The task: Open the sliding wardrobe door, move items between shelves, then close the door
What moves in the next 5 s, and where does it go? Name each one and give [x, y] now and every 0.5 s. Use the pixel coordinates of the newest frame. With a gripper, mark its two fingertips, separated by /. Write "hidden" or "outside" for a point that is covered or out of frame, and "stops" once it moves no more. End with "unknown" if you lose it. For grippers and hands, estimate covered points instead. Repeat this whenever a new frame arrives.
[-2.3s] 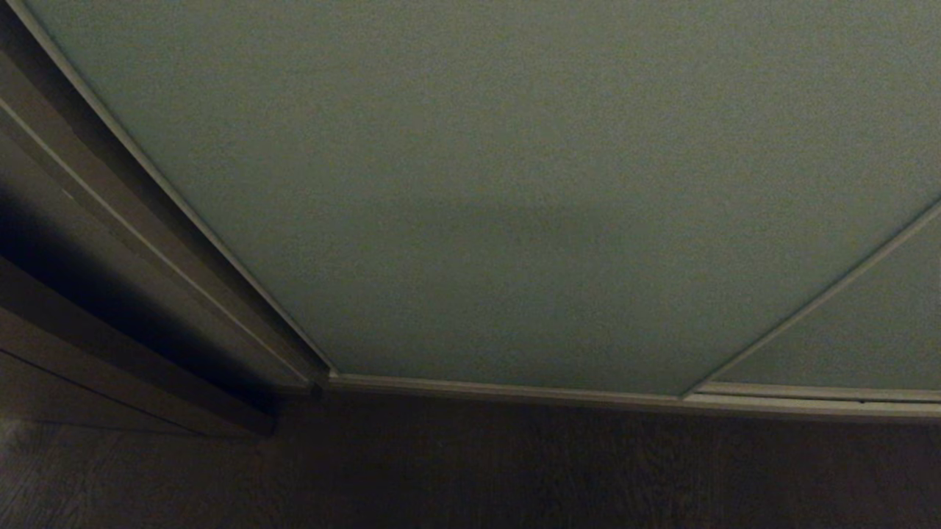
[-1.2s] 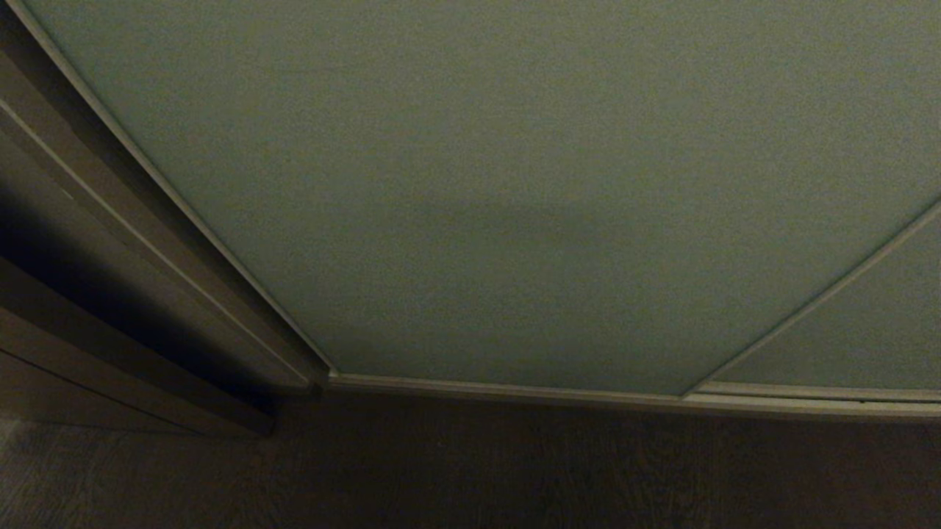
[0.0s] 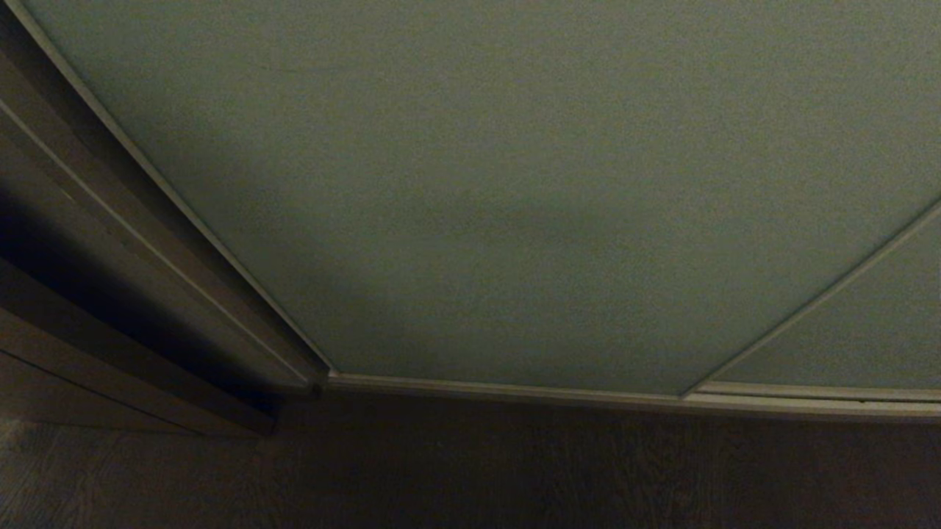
pale green sliding wardrobe door: [526, 168] [526, 168] [527, 168] [527, 168] [533, 168] [551, 171] [572, 175] [603, 180] [650, 188] [701, 197] [749, 208]
robot's left gripper: outside outside outside outside outside outside outside outside outside outside [209, 54]/[210, 54]

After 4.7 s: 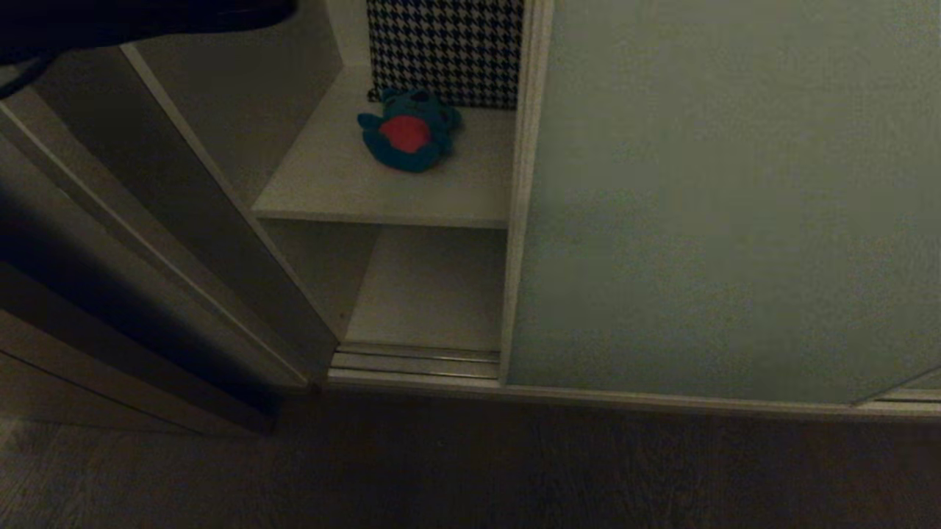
pale green sliding wardrobe door: [723, 201] [770, 214] [807, 232] [830, 257] [837, 278] [843, 299] [846, 308] [848, 312] stops
robot's left gripper: outside [132, 193]/[133, 193] [53, 501]/[55, 501] outside outside outside outside outside outside outside [150, 158]/[151, 158]

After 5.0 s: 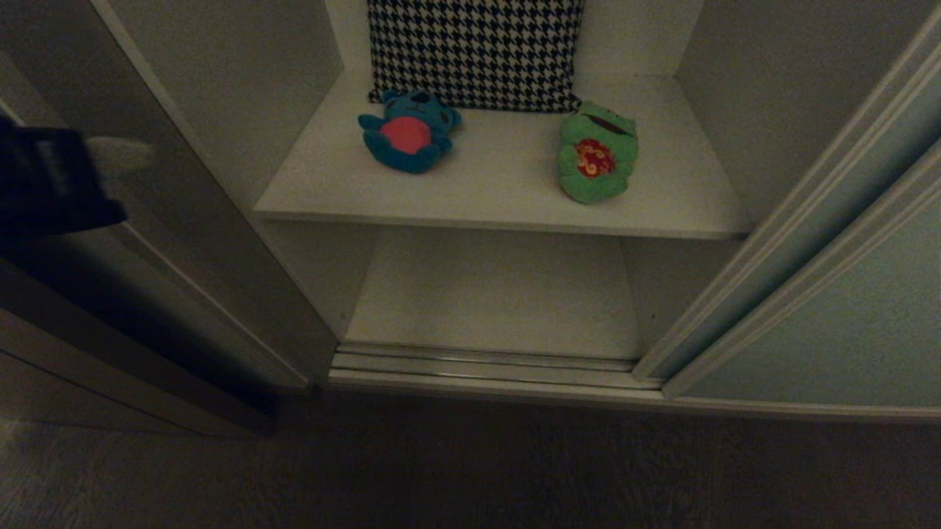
blue plush koala with pink belly: [409, 131] [409, 131] [409, 131] [409, 131] [411, 130] [413, 128] [415, 129] [418, 129] [421, 128] [395, 68] [323, 94]
robot's left gripper: [150, 158]/[151, 158] [325, 136]/[332, 135] [346, 151]/[382, 138] [350, 138]/[397, 120] [359, 146]/[409, 129] [374, 147]/[425, 133] [389, 150]/[441, 138] [393, 147]/[432, 138] [410, 142]/[413, 141] [381, 76]/[385, 75] [301, 82]/[307, 82]

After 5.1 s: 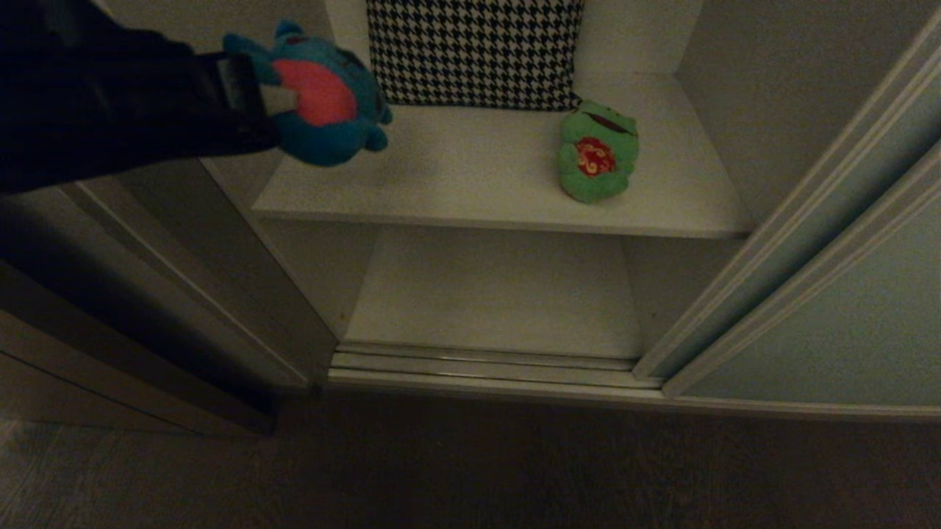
blue plush koala with pink belly: [313, 97] [250, 255] [187, 413] [156, 500] [145, 504] [133, 507] stops
robot's left gripper: [283, 106]/[289, 105] [120, 449]/[127, 452] outside outside outside outside stops

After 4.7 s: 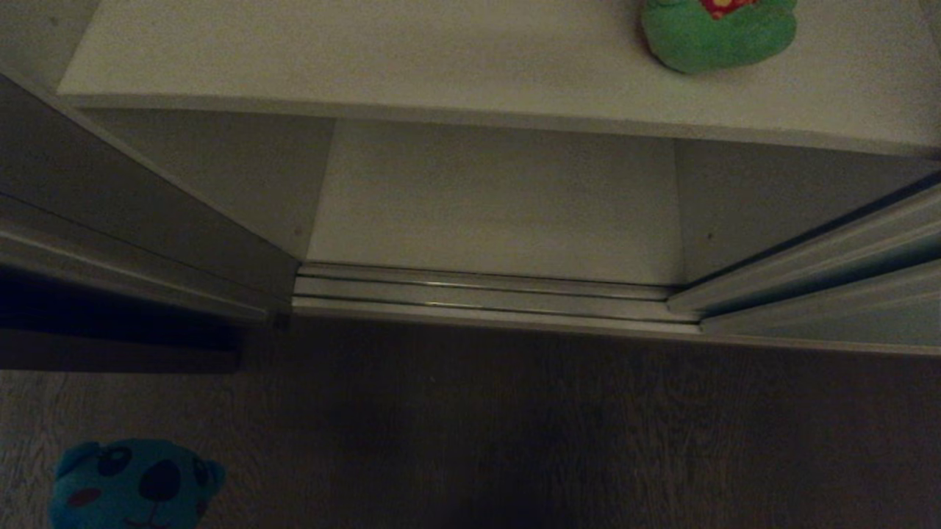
blue plush koala with pink belly: [131, 507] [132, 506] [131, 488] [154, 452] [270, 357] [335, 251] [360, 188] [378, 162] stops
robot's left gripper: outside outside outside [86, 513]/[94, 516] [239, 368]/[244, 370] [318, 260]/[323, 261] [348, 196]/[353, 196] [370, 181]/[374, 180] [371, 179]/[375, 179] [365, 170]/[370, 169] [359, 178]/[387, 175]

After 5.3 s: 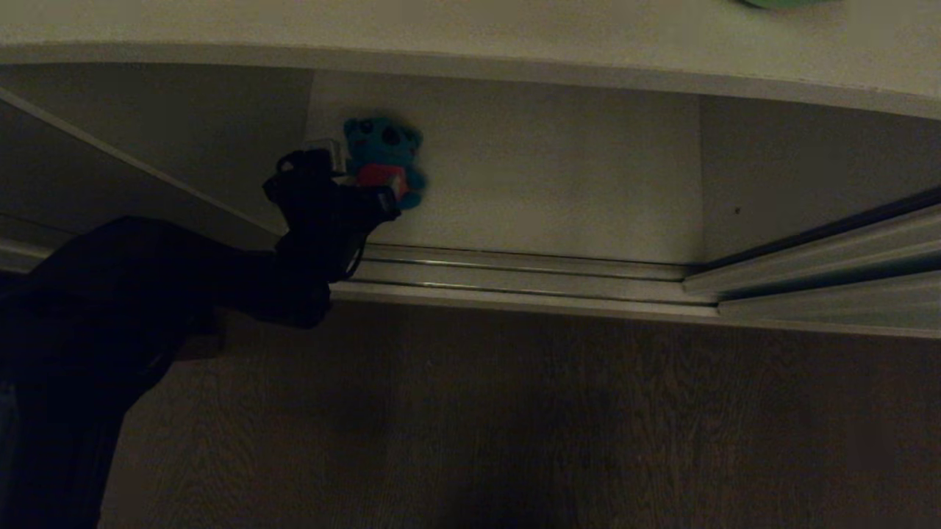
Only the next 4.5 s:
blue plush koala with pink belly: [384, 163] [373, 167] [372, 168] [372, 168] [372, 168] [372, 168] [372, 168] [374, 172] [382, 193] [391, 221]
robot's left gripper: [355, 181]/[395, 177] [337, 168]/[368, 164] [290, 183]/[292, 182] [38, 357]/[40, 357] outside outside outside stops

